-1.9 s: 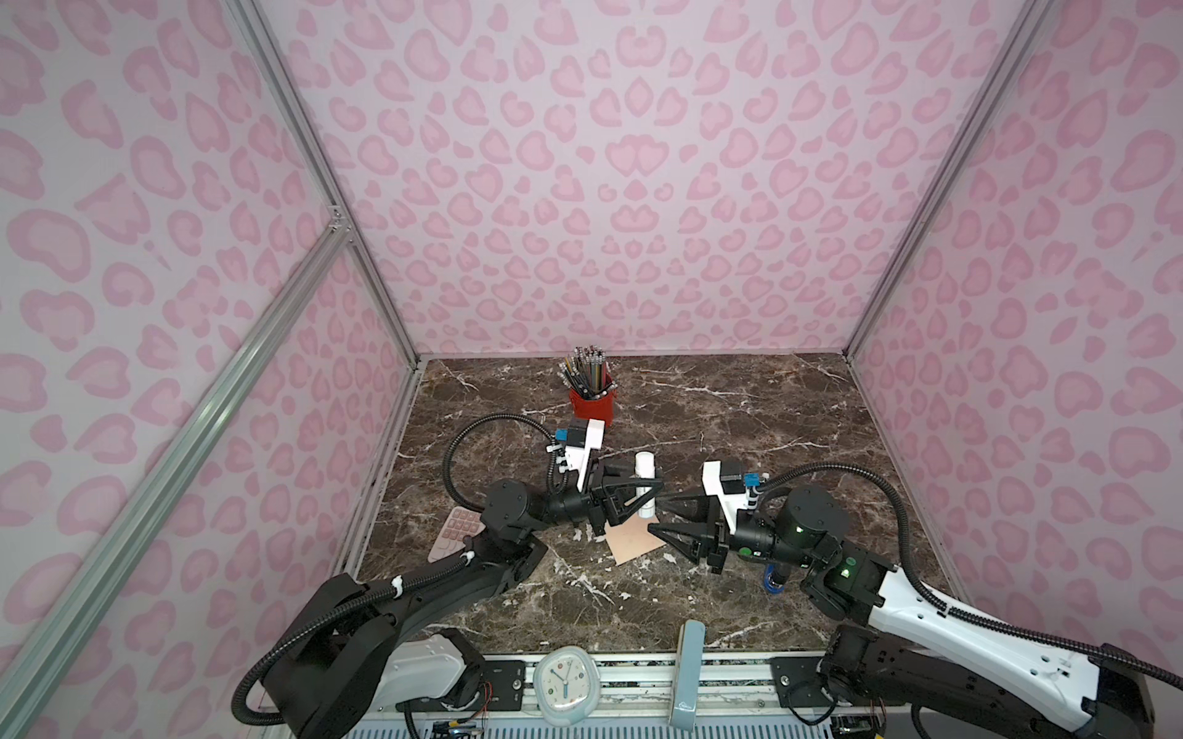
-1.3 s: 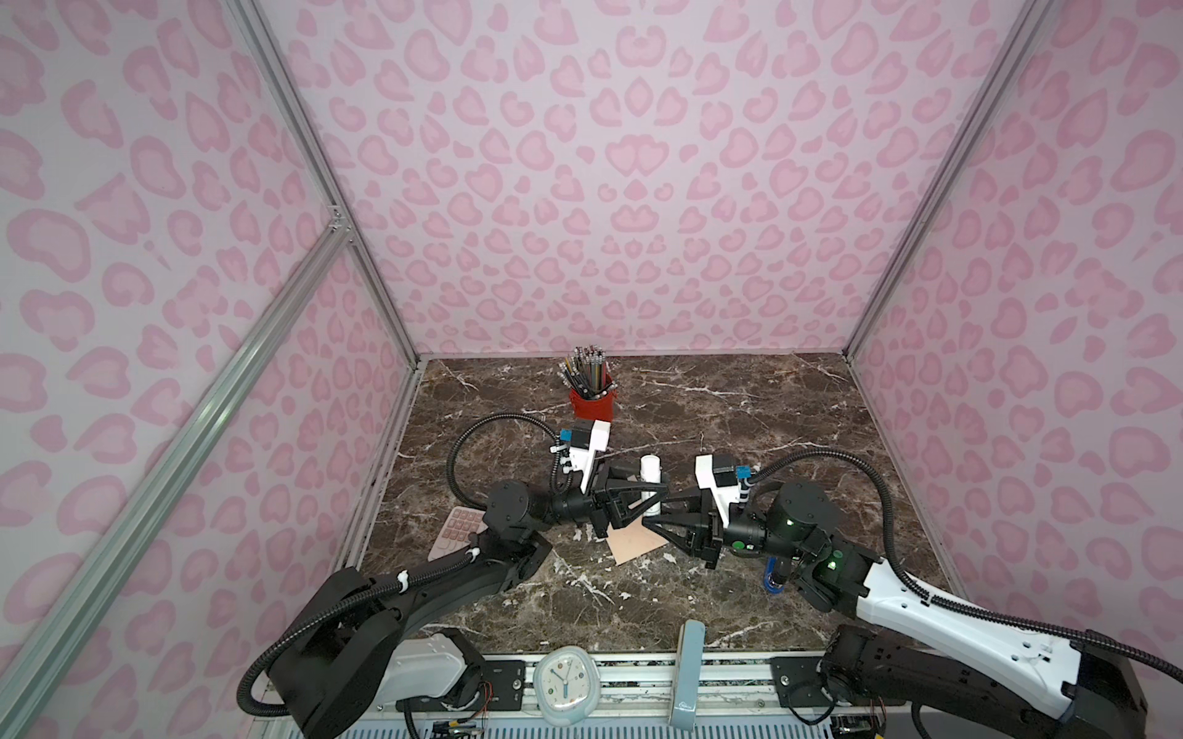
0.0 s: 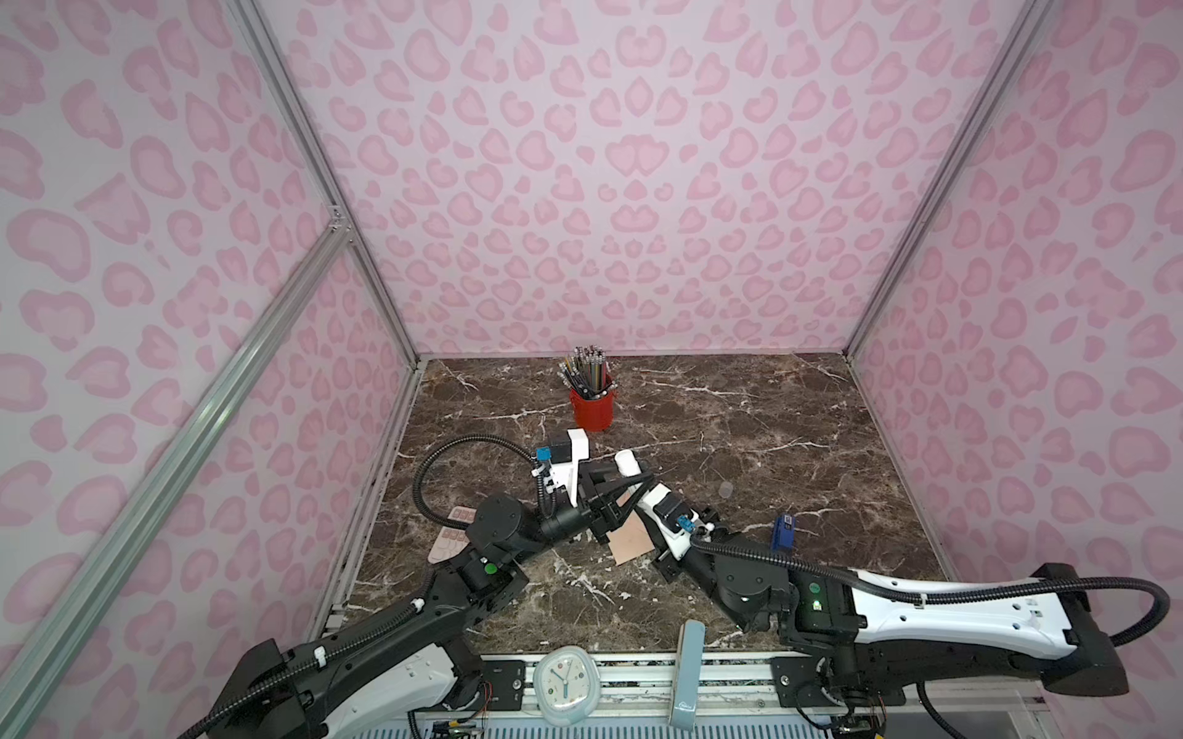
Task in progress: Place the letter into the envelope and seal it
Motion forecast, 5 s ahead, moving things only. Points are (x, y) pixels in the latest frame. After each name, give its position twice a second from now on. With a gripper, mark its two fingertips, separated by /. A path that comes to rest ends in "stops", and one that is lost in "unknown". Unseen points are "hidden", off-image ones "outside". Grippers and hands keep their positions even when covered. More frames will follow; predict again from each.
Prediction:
robot's left gripper: (645, 464)/(651, 473) (645, 464)/(651, 473) (617, 453)/(627, 458) (651, 468)/(656, 477) (661, 476)/(664, 487) (666, 484)/(669, 495) (664, 482)/(667, 493) (666, 482)/(670, 493) (664, 476)/(668, 487) stops
robot's right gripper: (633, 507)/(643, 497) (635, 507)/(646, 498) (642, 527)/(658, 504) (647, 532)/(654, 509) (645, 533)/(650, 510) (647, 520)/(650, 500) (649, 522)/(652, 503) (648, 518)/(650, 506) (647, 516)/(651, 500) (648, 510)/(651, 500) (643, 507)/(649, 497)

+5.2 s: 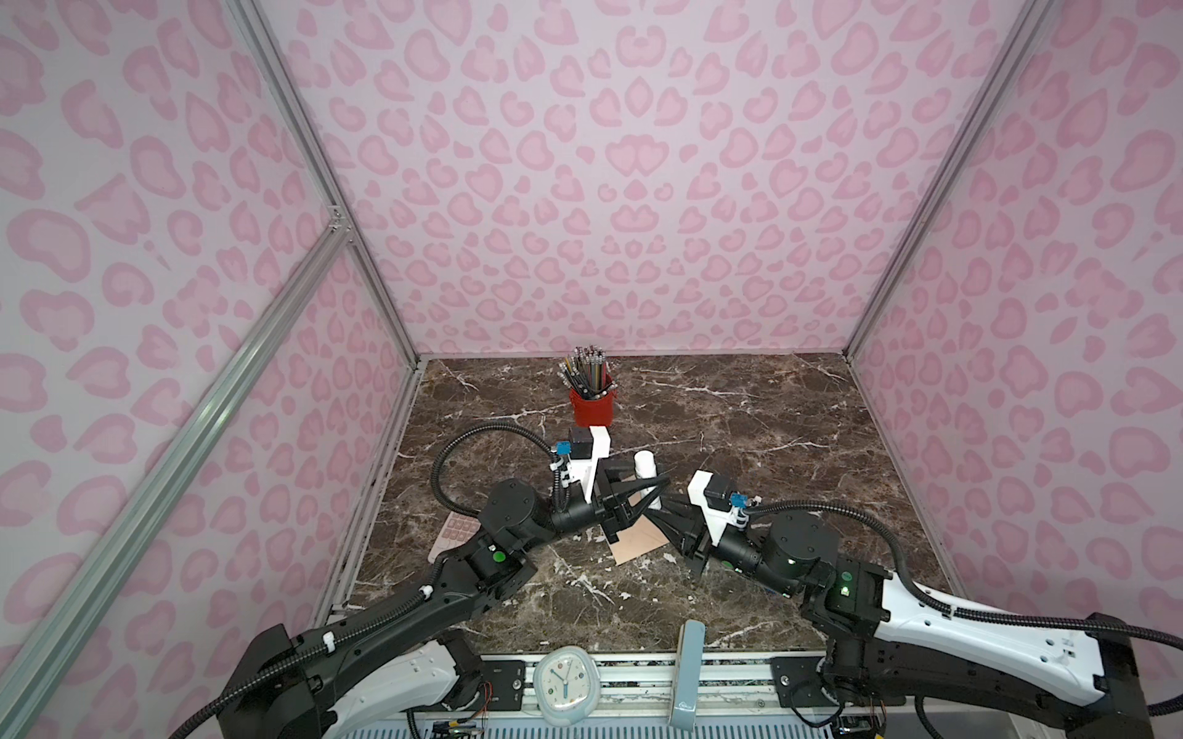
white glue stick: (649, 482) (647, 480) (641, 475) (631, 475) (624, 488) (627, 525) stops
robot's left gripper: (662, 467)/(667, 478) (658, 465)/(665, 476) (653, 458)/(661, 468) (645, 455)/(654, 463) (635, 467)/(645, 476) (639, 515)/(647, 526) (642, 514)/(650, 526) (649, 514)/(656, 525) stops
robot's right gripper: (644, 509)/(650, 498) (644, 507)/(652, 497) (639, 501)/(650, 493) (641, 502)/(656, 490) (701, 487)/(720, 476) (720, 464)/(741, 461) (727, 474)/(745, 476) (726, 478)/(745, 481) (720, 479)/(740, 482) stops

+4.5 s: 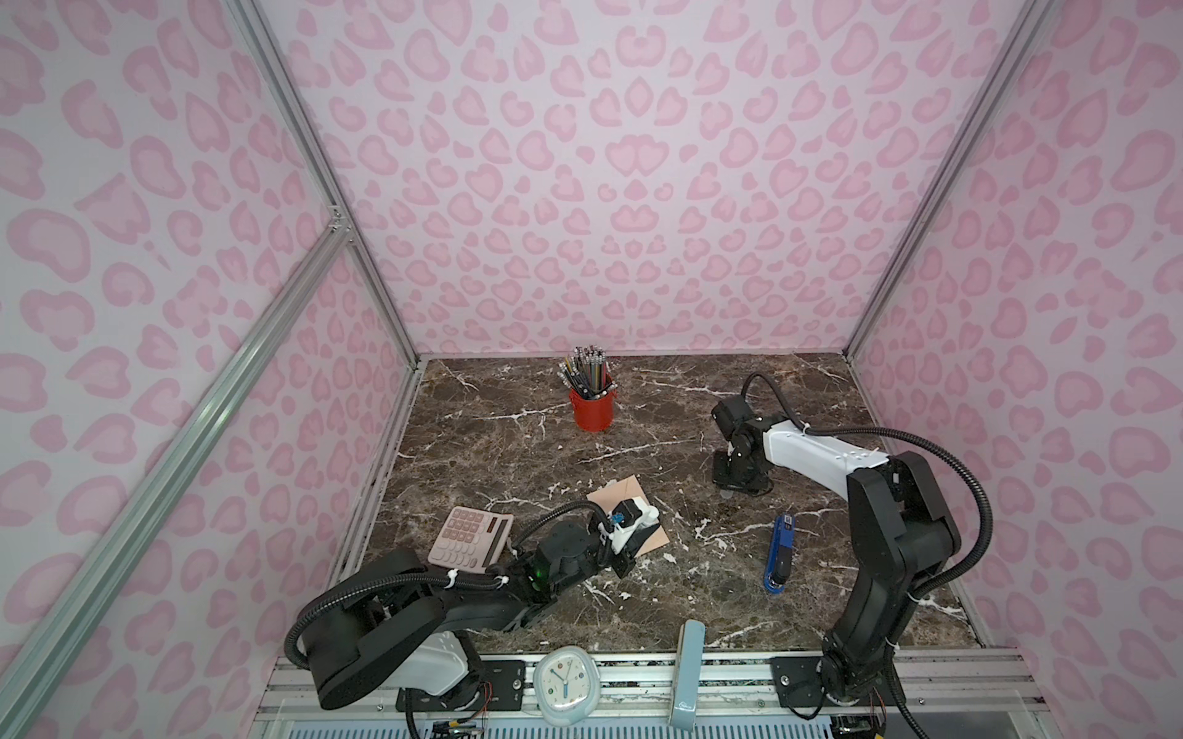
clear glue stick cap: (725, 490) (725, 490) (718, 490) (703, 491) (685, 495) (667, 501) (660, 501) stops
robot's right gripper: (723, 486)/(738, 489) (723, 488)/(735, 489) (724, 483)/(734, 484) (710, 469)/(720, 468) (683, 497)/(690, 493) (668, 501)/(674, 498) (661, 497)/(667, 495) (658, 499)/(664, 497) (650, 495)/(656, 493) (646, 500)/(651, 497) (655, 497)/(660, 494)

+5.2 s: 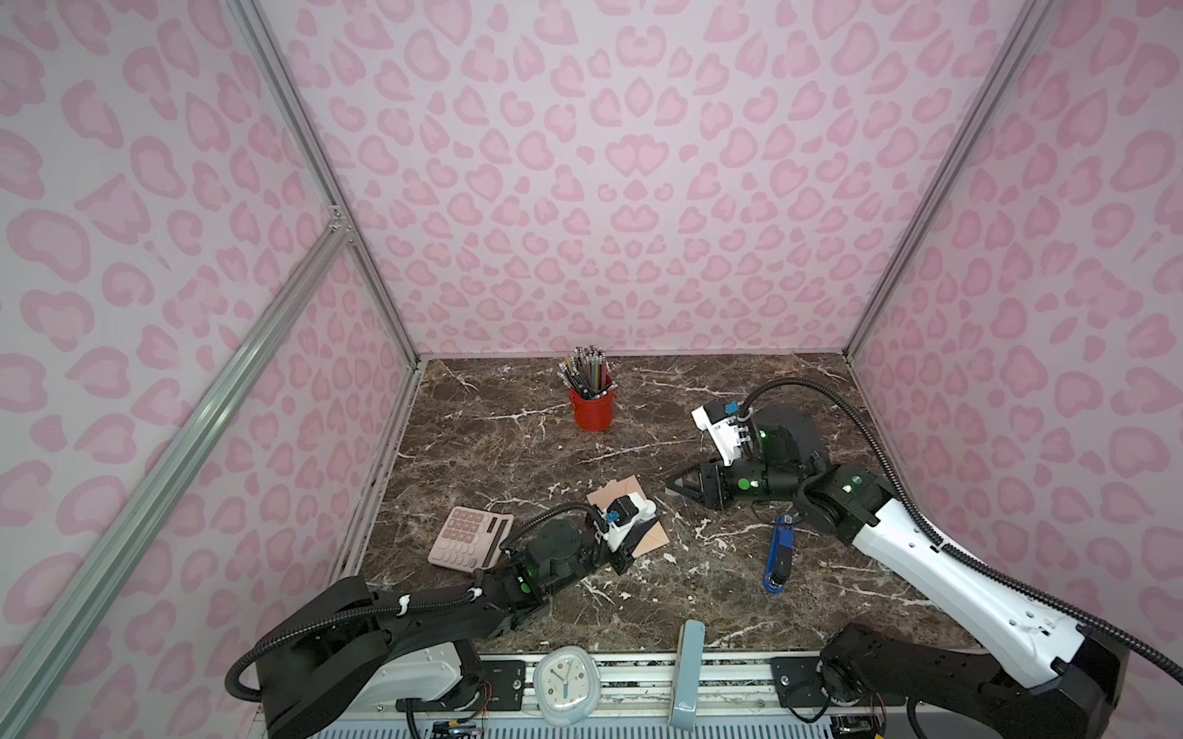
robot's right gripper: (667, 482)/(673, 479) (670, 473)/(678, 471) (658, 468)/(665, 467) (657, 473)/(663, 472) (656, 479)/(662, 478) (655, 482)/(661, 479) (653, 483)/(660, 479) (654, 482)/(660, 478) (652, 484)/(659, 480) (644, 491)/(651, 485) (636, 490)/(643, 484)

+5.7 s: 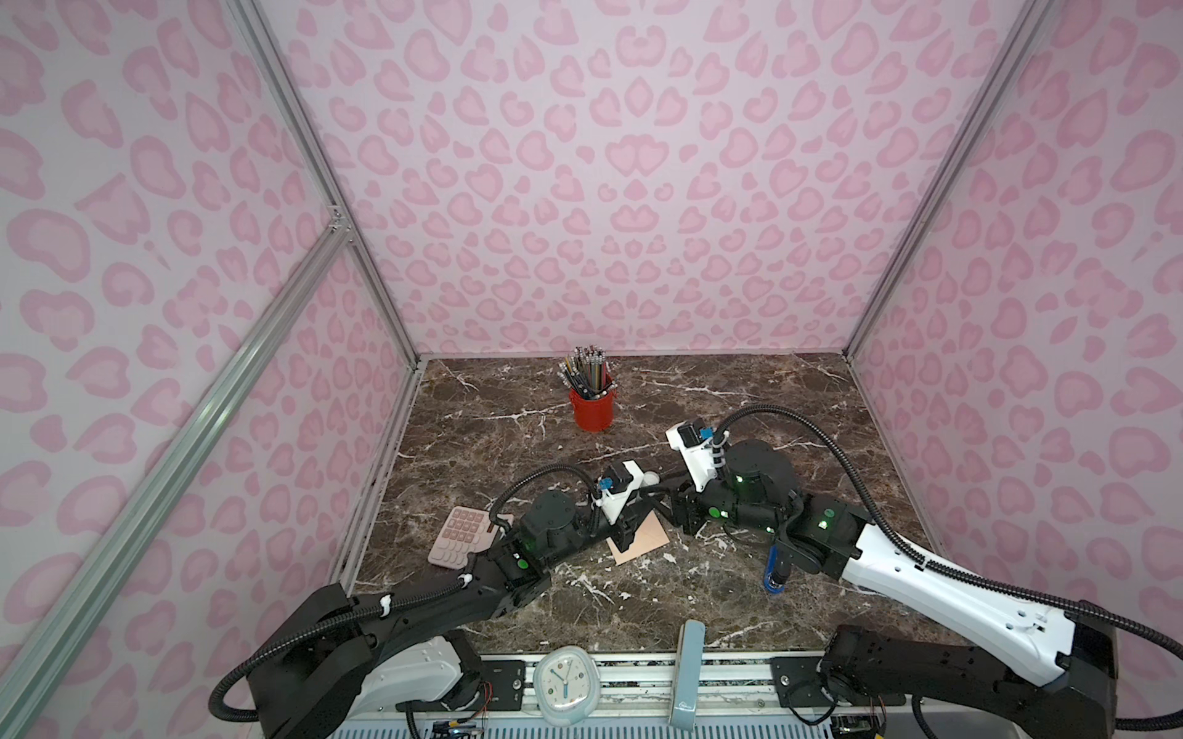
white glue stick: (636, 501) (634, 501) (605, 512) (566, 529) (558, 542) stops
clear glue stick cap: (651, 480) (646, 480) (612, 490) (571, 503) hidden hidden hidden (558, 528) stops
robot's left gripper: (654, 482)/(663, 493) (654, 480)/(663, 491) (622, 485)/(632, 494) (562, 517)/(573, 520) (555, 538)/(566, 539) (550, 540)/(568, 540) (551, 534)/(578, 534) (537, 476)/(575, 476) (442, 475)/(487, 458) (408, 490)/(451, 465) (428, 468)/(470, 452)
robot's right gripper: (641, 492)/(653, 482) (647, 479)/(664, 466) (671, 488)/(689, 477) (680, 491)/(699, 482) (680, 494)/(699, 485) (682, 493)/(701, 484) (681, 491)/(700, 481) (710, 470)/(733, 462) (780, 465)/(812, 466) (799, 463)/(830, 468) (782, 447)/(830, 452)

